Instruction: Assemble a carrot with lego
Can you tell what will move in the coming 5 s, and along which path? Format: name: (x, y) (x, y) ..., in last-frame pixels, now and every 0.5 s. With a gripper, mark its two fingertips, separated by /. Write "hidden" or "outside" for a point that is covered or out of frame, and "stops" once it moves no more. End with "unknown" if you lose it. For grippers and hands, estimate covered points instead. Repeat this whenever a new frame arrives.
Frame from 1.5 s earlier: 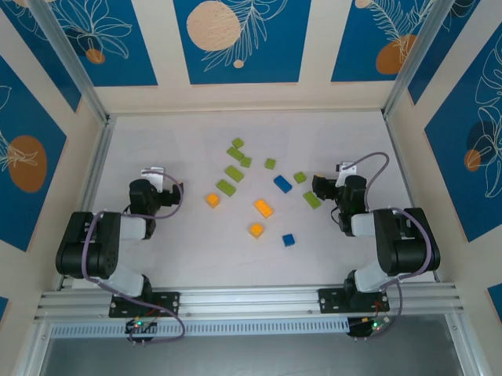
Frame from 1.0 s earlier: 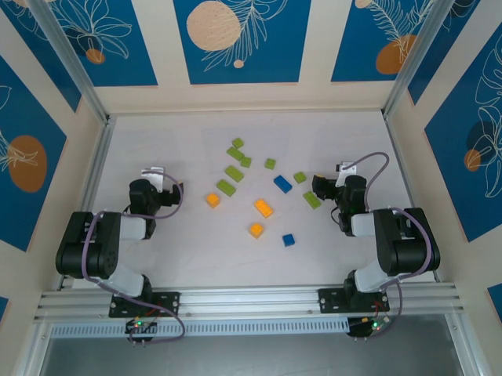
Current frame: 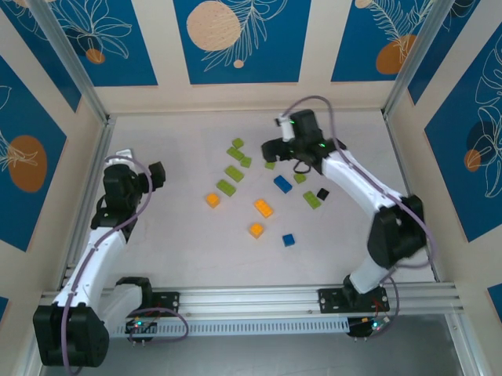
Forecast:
long green lego brick: (226, 187) (226, 187) (226, 187) (226, 187) (226, 187) (226, 187) (226, 187) (226, 187) (225, 186) (222, 188) (217, 195)
robot's left gripper: (127, 172)/(156, 165) (124, 189)/(151, 176) stops
robot's right gripper: (268, 149)/(290, 142) (228, 185)/(242, 174) (224, 193)/(236, 183) (222, 191)/(233, 182) (222, 192)/(232, 184) (222, 192)/(231, 185) (223, 192)/(231, 185) (224, 193)/(231, 187) (223, 187)/(229, 182) (218, 194)/(226, 190) (216, 199)/(224, 195)

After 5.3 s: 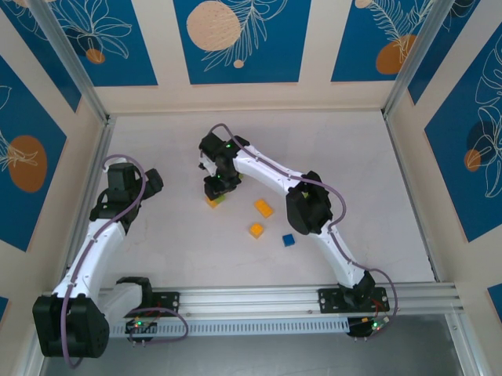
long green lego brick: (215, 195) (213, 197) (212, 197) (209, 197) (208, 197) (208, 198) (208, 199) (208, 201) (208, 203) (209, 205) (215, 204)
robot's right gripper: (213, 198)/(221, 194) (210, 200)/(218, 196) (210, 201)/(217, 197) (207, 201)/(214, 197) (205, 200)/(212, 196) (205, 201)/(212, 197) (206, 202)/(212, 197) (207, 204)/(213, 199) (207, 208)/(213, 203) (208, 210)/(214, 204) (214, 207)/(220, 202)

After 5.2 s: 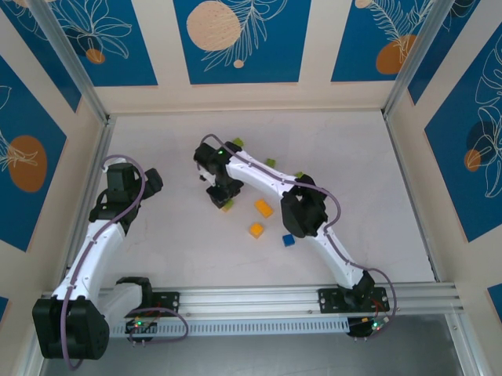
long green lego brick: hidden hidden hidden (234, 173) (234, 173) (234, 173) (235, 173) (236, 175) (238, 176) (231, 179) (228, 190)
robot's right gripper: (223, 205)/(229, 199) (227, 207)/(235, 200) (221, 204)/(235, 193) (226, 166)/(239, 158) (226, 169)/(238, 163) (227, 175)/(238, 169) (228, 175)/(237, 170) (229, 176)/(238, 171) (232, 177)/(239, 173) (227, 181)/(234, 177) (224, 191)/(230, 186)

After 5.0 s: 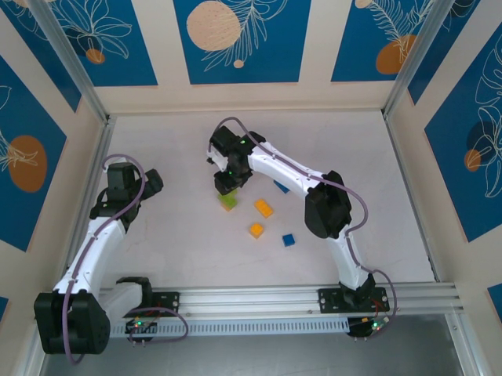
long green lego brick: (228, 190) (228, 192) (229, 196) (228, 198) (228, 199) (227, 200) (227, 200) (227, 201) (228, 202) (231, 204) (233, 205)
robot's right gripper: (224, 191)/(230, 186) (224, 193)/(231, 189) (225, 196)/(231, 191) (225, 198)/(232, 194) (224, 199)/(231, 195) (224, 200)/(231, 196) (224, 201)/(230, 197) (224, 202)/(230, 197) (225, 203)/(231, 198) (227, 204)/(233, 199) (228, 206)/(236, 199)

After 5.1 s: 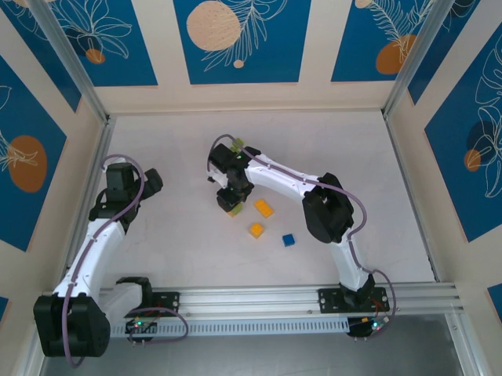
square green lego brick: hidden hidden (246, 162) (246, 162) (246, 162) (248, 163) (258, 172) (279, 188) (300, 203) (312, 212) (318, 217)
robot's left gripper: (125, 191)/(152, 177) (125, 191)/(152, 177) (149, 151)/(170, 141) (181, 120)/(201, 115) (186, 125)/(207, 121) (185, 129)/(206, 125) (187, 118)/(208, 115) (217, 122)/(237, 123) (221, 134)/(240, 135) (227, 144)/(245, 146) (232, 145)/(246, 148)
robot's right gripper: (228, 207)/(236, 199) (223, 196)/(237, 184) (237, 155)/(254, 147) (242, 154)/(257, 152) (240, 162)/(253, 159) (243, 165)/(252, 161) (249, 168)/(259, 164) (261, 160)/(272, 156) (266, 160)/(277, 156) (271, 162)/(281, 159) (272, 161)/(282, 158)

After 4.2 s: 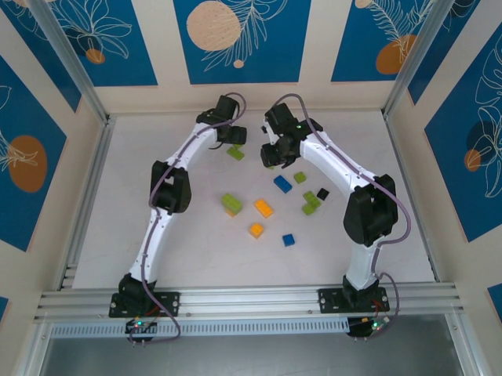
long green lego brick: (235, 154) (236, 155) (237, 156) (238, 157) (241, 167) (244, 177) (246, 183) stops
square green lego brick: (308, 209) (314, 214) (320, 219) (326, 224) (326, 224) (326, 224) (326, 224) hidden hidden hidden hidden
robot's left gripper: (223, 137)/(242, 139) (229, 142)/(245, 145) (234, 145)/(246, 148) (236, 149)/(245, 152) (239, 173)/(249, 176) (227, 139)/(239, 141) (194, 139)/(209, 139) stops
robot's right gripper: (268, 160)/(279, 156) (271, 163)/(282, 160) (272, 161)/(284, 157) (273, 163)/(284, 159) (274, 166)/(285, 162) (271, 157)/(286, 153) (245, 150)/(259, 146) (235, 152)/(248, 144) (237, 149)/(252, 139) (236, 149)/(249, 140) (234, 151)/(243, 142)

